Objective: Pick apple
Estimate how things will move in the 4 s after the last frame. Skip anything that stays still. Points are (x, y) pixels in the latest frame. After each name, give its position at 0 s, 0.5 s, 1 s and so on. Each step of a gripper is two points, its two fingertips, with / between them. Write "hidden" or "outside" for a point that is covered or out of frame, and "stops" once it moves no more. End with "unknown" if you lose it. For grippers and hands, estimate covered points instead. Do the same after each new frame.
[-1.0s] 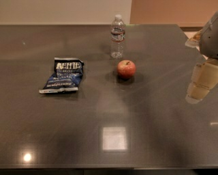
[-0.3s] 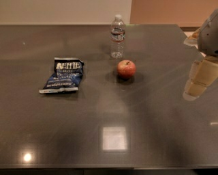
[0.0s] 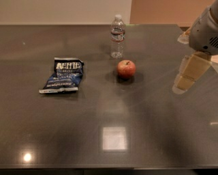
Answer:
red apple: (126, 69) (126, 69) (126, 69) (126, 69) (126, 69) (126, 69) (126, 69) (127, 65) (129, 56)
robot gripper: (177, 91)/(181, 40) (160, 85)/(169, 41) (144, 80)/(158, 43) (133, 78)/(147, 47) (124, 79)/(137, 53) (122, 79)/(132, 56) (121, 77)/(125, 65) (123, 73)/(126, 61) (126, 65)/(130, 52)

